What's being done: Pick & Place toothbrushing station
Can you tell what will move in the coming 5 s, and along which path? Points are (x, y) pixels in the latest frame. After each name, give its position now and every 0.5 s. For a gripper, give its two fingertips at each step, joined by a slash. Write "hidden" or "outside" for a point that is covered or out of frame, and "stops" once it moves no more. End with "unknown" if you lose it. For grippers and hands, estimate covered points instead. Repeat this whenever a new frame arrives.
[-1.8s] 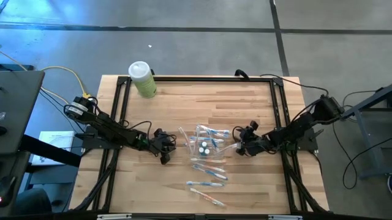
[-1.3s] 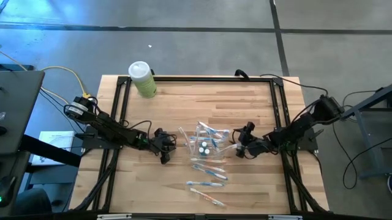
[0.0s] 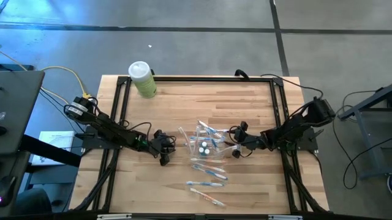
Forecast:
wrapped blue and white toothbrush: (212, 131) (212, 130) (212, 129) (217, 123) (226, 114) (224, 126) (214, 156) (210, 186) (211, 195) (208, 191) (206, 188)
robot's left gripper: (174, 147)/(175, 150) (174, 147)/(175, 150) (174, 146)/(175, 150) (175, 148)/(176, 151) (176, 149)/(177, 153) (179, 166)/(179, 168) (178, 170)/(175, 172) (190, 174)/(188, 175) (202, 183)/(201, 185) (204, 185)/(202, 188) (205, 185)/(203, 188)
robot's right gripper: (224, 141)/(227, 132) (224, 141)/(227, 133) (226, 137)/(226, 136) (228, 133)/(228, 133) (244, 125)/(244, 125) (242, 132)/(242, 132) (233, 163)/(233, 163) (230, 178)/(230, 178) (231, 181)/(231, 181) (228, 180)/(228, 180) (225, 174)/(225, 174)

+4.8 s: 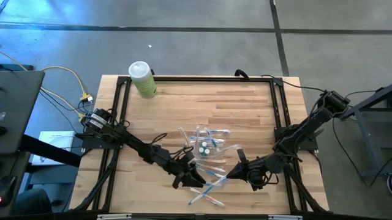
wrapped blue and white toothbrush: (208, 191) (205, 185) (206, 184) (204, 180) (203, 176) (202, 177) (203, 178) (204, 177) (204, 177) (205, 179) (196, 161)
robot's left gripper: (205, 184)/(203, 188) (205, 184)/(203, 188) (207, 182)/(205, 185) (207, 181)/(206, 185) (208, 179)/(206, 183) (207, 179)/(206, 183) (207, 179)/(206, 182) (207, 180)/(207, 180) (207, 180)/(207, 181) (205, 182)/(205, 183) (200, 159)/(200, 159)
robot's right gripper: (227, 178)/(227, 178) (223, 172)/(223, 172) (221, 168)/(221, 168) (219, 166)/(219, 166) (219, 164)/(219, 164) (219, 164)/(219, 164) (219, 165)/(219, 165) (219, 165)/(219, 165) (222, 169)/(221, 167) (230, 183)/(226, 174) (234, 188)/(230, 180)

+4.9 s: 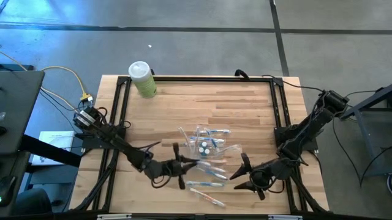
wrapped blue and white toothbrush: (198, 163) (186, 152) (185, 146) (190, 144) (196, 141) stops
robot's left gripper: (200, 161)/(200, 161) (187, 136)/(187, 136) (184, 143)/(184, 144) (197, 151)/(197, 152) (199, 146)/(199, 146) (199, 149)/(199, 149) (198, 147)/(198, 148) (194, 146)/(196, 151) (191, 145)/(193, 151) (189, 147)/(191, 153) (179, 156)/(181, 162)

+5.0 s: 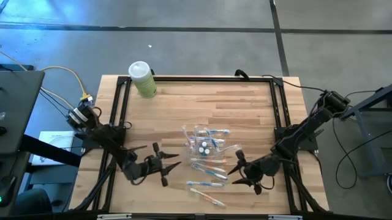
robot's left gripper: (179, 156)/(181, 162) (178, 151)/(180, 156) (178, 141)/(180, 146) (178, 139)/(181, 144) (177, 141)/(180, 146) (182, 142)/(183, 147) (186, 141)/(187, 146) (186, 140)/(188, 145) (185, 141)/(187, 144) (183, 142)/(183, 142) (178, 142)/(178, 142)

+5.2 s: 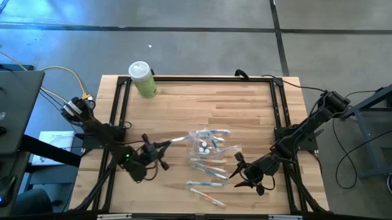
wrapped blue and white toothbrush: (189, 137) (186, 136) (201, 152) (213, 163) (218, 163) (219, 163) (219, 165) (219, 166) (219, 164) (221, 157) (224, 151)
robot's left gripper: (172, 141)/(172, 141) (166, 140)/(166, 140) (178, 149)/(179, 149) (193, 155)/(193, 155) (197, 153)/(197, 153) (198, 154)/(198, 154) (198, 155)/(198, 155) (197, 157)/(197, 160) (194, 155)/(196, 165) (183, 151)/(187, 159) (182, 165)/(185, 174)
robot's right gripper: (234, 186)/(229, 178) (230, 180)/(227, 172) (225, 173)/(224, 164) (225, 173)/(223, 163) (226, 172)/(225, 162) (223, 165)/(222, 162) (223, 168)/(223, 168) (223, 169)/(223, 169) (225, 163)/(225, 162) (234, 167)/(234, 167) (227, 150)/(228, 150)

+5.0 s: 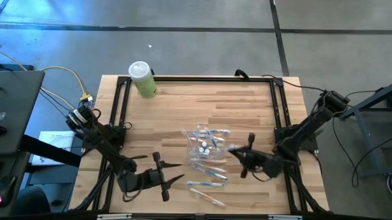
wrapped blue and white toothbrush: (224, 151) (221, 145) (221, 145) (225, 144) stops
robot's right gripper: (227, 150)/(228, 150) (222, 149)/(222, 149) (221, 151)/(221, 149) (224, 158)/(224, 147) (247, 162)/(248, 153) (238, 144)/(241, 137) (237, 143)/(239, 136) (237, 141)/(239, 135) (235, 138)/(238, 131) (230, 137)/(233, 131) (222, 138)/(224, 132)

